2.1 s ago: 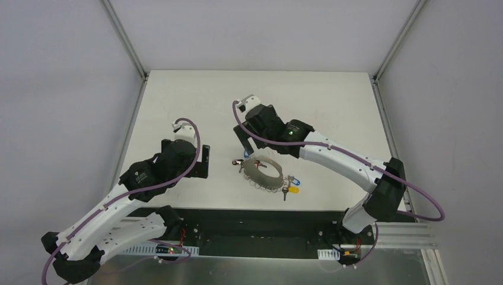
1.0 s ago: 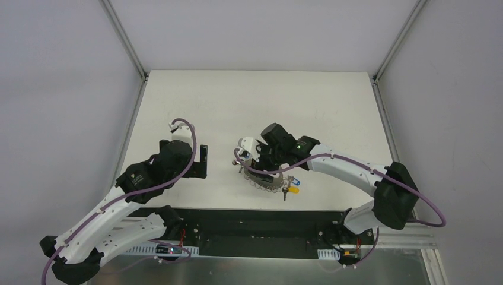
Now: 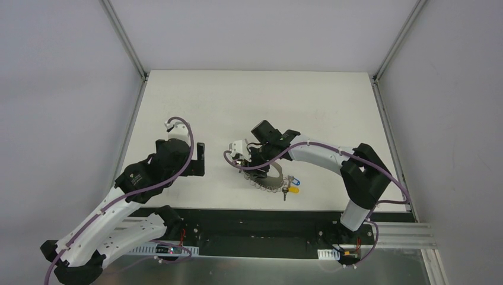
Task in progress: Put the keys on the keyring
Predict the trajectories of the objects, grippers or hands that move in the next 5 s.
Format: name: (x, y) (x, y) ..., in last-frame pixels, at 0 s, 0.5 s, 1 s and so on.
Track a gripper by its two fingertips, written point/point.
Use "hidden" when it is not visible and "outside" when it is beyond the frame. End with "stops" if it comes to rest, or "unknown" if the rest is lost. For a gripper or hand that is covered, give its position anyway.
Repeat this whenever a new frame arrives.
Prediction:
large metal keyring with small rings and keys: (263, 173) (263, 173) (263, 173) (263, 173) (263, 173) (263, 174) (262, 173) (261, 175) (267, 159) (283, 161) (292, 175)
robot's left gripper: (176, 158)/(202, 162) (172, 158)/(198, 160) (175, 159)/(200, 159) (175, 159)/(201, 160) (175, 159)/(201, 160) (175, 159)/(201, 160) (176, 159)/(202, 160) (188, 158)/(212, 162) (204, 154)/(226, 155) (226, 141)/(243, 143) (245, 137)/(257, 144)
robot's right gripper: (251, 178)/(250, 167) (250, 180)/(249, 170) (248, 178)/(247, 171) (248, 177)/(247, 172) (248, 179)/(248, 175) (247, 177)/(247, 177) (246, 170)/(246, 170) (255, 165)/(255, 165) (272, 145)/(272, 145) (289, 148)/(289, 148) (297, 162)/(297, 162)

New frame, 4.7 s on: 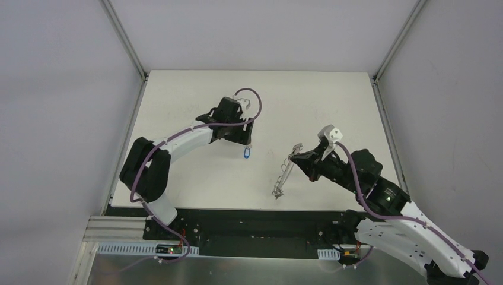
large metal keyring with small rings and keys: (287, 171) (297, 178) (295, 181) (294, 182) (294, 183) (293, 183) (292, 184) (292, 184) (292, 184) (288, 186) (283, 190)
robot's left gripper: (236, 137)/(250, 141) (250, 141)/(259, 149) (251, 144)/(257, 150) (246, 148)/(251, 152) (241, 141)/(248, 147) (233, 144)/(241, 150) (237, 148)/(246, 153) (240, 150)/(244, 153) (242, 153)/(243, 153) (243, 147)/(244, 147) (252, 150)/(252, 150)
robot's right gripper: (292, 156)/(292, 156) (299, 166)/(300, 166) (301, 169)/(301, 169) (300, 171)/(300, 171) (298, 172)/(298, 172) (297, 172)/(298, 172) (297, 173)/(297, 173) (297, 173)/(297, 173) (297, 173)/(297, 173) (294, 174)/(294, 174) (286, 180)/(286, 180)

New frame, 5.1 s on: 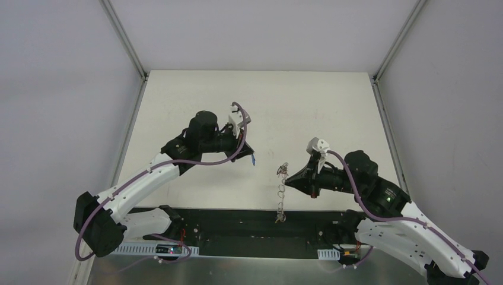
large metal keyring with small rings and keys: (281, 191) (267, 194) (262, 187) (266, 193) (260, 191) (254, 192) stops
key with blue tag: (253, 157) (254, 163) (252, 175) (251, 177) stops
robot's left gripper: (254, 151)/(254, 151) (256, 158)/(256, 159) (254, 169)/(254, 170) (252, 172)/(252, 173) (253, 175)/(253, 175) (253, 174)/(253, 175) (252, 176)/(252, 177) stops
robot's right gripper: (285, 181)/(285, 181) (270, 183)/(270, 183) (263, 174)/(263, 174) (266, 180)/(266, 179) (261, 180)/(261, 180) (256, 179)/(256, 179) stops

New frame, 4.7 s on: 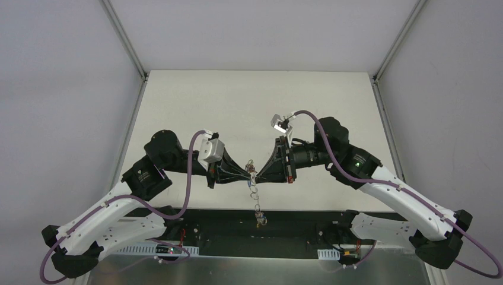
large metal keyring with small rings and keys: (255, 193) (256, 191) (257, 188) (258, 184) (253, 184) (250, 179) (251, 182) (251, 181) (251, 180) (250, 177) (249, 184)
robot's left gripper: (252, 177)/(252, 178) (252, 179)/(252, 180) (253, 179)/(253, 179) (255, 175)/(254, 182) (252, 168)/(251, 176) (250, 167)/(250, 175) (250, 166)/(250, 173) (251, 169)/(251, 170) (251, 167)/(251, 168) (249, 165)/(249, 166) (251, 172)/(251, 173)
robot's right gripper: (255, 179)/(255, 179) (255, 177)/(255, 177) (257, 173)/(257, 173) (257, 171)/(257, 171) (255, 176)/(255, 176) (252, 168)/(252, 168) (252, 168)/(252, 168) (251, 169)/(251, 169) (251, 169)/(251, 169) (260, 178)/(261, 167) (269, 183)/(270, 174)

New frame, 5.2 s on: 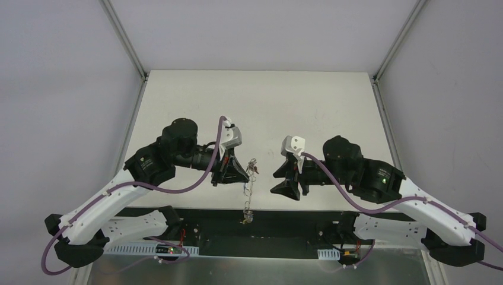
large metal keyring with small rings and keys: (249, 191) (253, 194) (247, 193) (245, 192) (244, 192) (241, 191) (241, 195) (241, 192) (247, 179) (252, 177) (260, 176)
key with blue tag: (245, 185) (245, 190) (241, 189) (239, 187) (237, 187) (236, 188) (234, 190) (236, 180) (243, 169) (248, 164) (254, 163)
robot's left gripper: (250, 179)/(250, 179) (250, 185)/(250, 186) (246, 184)/(246, 185) (242, 184)/(242, 185) (241, 183)/(241, 184) (240, 183)/(240, 184) (239, 185)/(239, 185) (236, 176)/(236, 182) (239, 162)/(239, 172) (239, 156)/(239, 167) (243, 145)/(243, 159)
robot's right gripper: (271, 189)/(273, 176) (263, 193)/(263, 181) (250, 185)/(251, 174) (242, 182)/(242, 173) (242, 185)/(241, 176) (240, 185)/(239, 180) (238, 183)/(238, 183) (241, 177)/(241, 177) (248, 163)/(248, 163) (252, 160)/(252, 160) (264, 158)/(264, 158)

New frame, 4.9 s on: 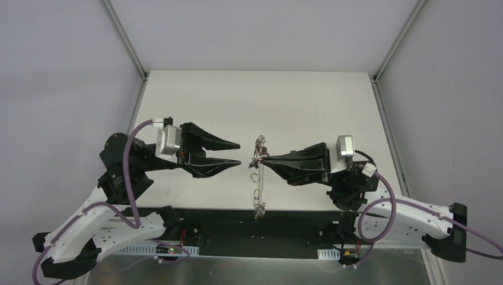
large metal keyring with small rings and keys: (259, 176) (262, 176) (263, 173) (260, 176) (262, 174) (261, 173) (254, 175) (259, 168) (260, 163) (262, 163) (257, 163)
robot's left gripper: (242, 146)/(242, 160) (261, 144)/(260, 157) (256, 153)/(254, 164) (257, 151)/(254, 166) (258, 152)/(255, 166) (258, 159)/(257, 163) (257, 160)/(257, 162) (257, 157)/(256, 160) (256, 153)/(254, 168) (252, 150)/(251, 167) (252, 146)/(251, 163)
robot's right gripper: (263, 159)/(263, 158) (267, 158)/(267, 157) (271, 157)/(271, 157) (265, 157)/(265, 157) (263, 157)/(263, 157) (263, 157)/(263, 156) (265, 155)/(265, 155) (262, 148)/(262, 148) (264, 142)/(264, 142) stops

